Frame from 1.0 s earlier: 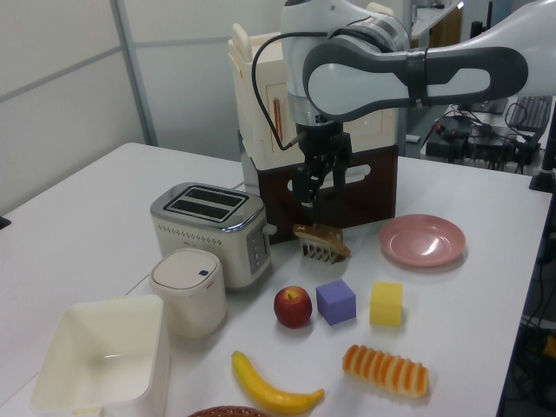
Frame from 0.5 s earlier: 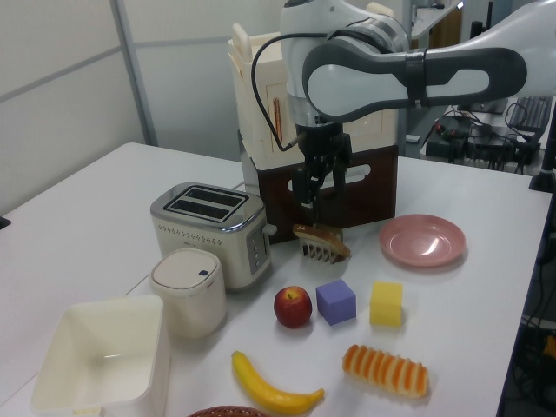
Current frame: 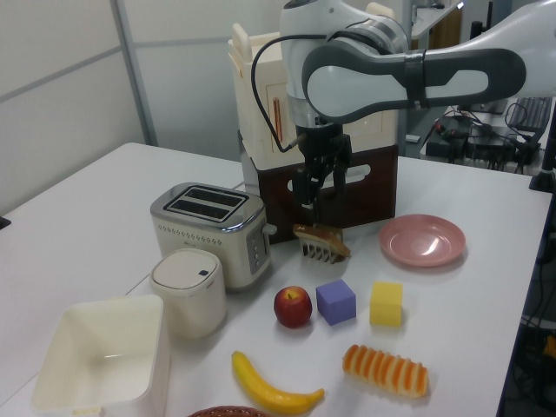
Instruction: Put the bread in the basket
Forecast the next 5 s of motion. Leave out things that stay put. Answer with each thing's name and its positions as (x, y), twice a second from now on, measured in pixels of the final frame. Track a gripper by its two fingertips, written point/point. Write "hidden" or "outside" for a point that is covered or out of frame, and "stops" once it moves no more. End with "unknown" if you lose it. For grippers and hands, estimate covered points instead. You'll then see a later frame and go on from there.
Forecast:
ridged bread loaf: (385, 371) (385, 371) (385, 371) (385, 371) (385, 371) (385, 371) (385, 370) (375, 358) (344, 352) (319, 374) hidden
black robot gripper: (313, 222)/(340, 194) (310, 226)/(337, 198) (322, 236)/(349, 208) (382, 254)/(403, 224) (396, 311)/(411, 277) (399, 355)/(411, 320) (390, 386)/(396, 360) (381, 368)/(384, 351) (351, 361)/(353, 343) (327, 384)/(329, 364) outside

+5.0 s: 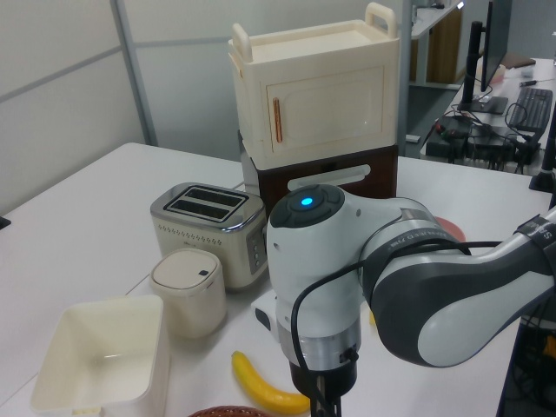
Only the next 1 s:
black robot gripper: outside (295, 396)/(307, 350) (315, 240)/(340, 213)

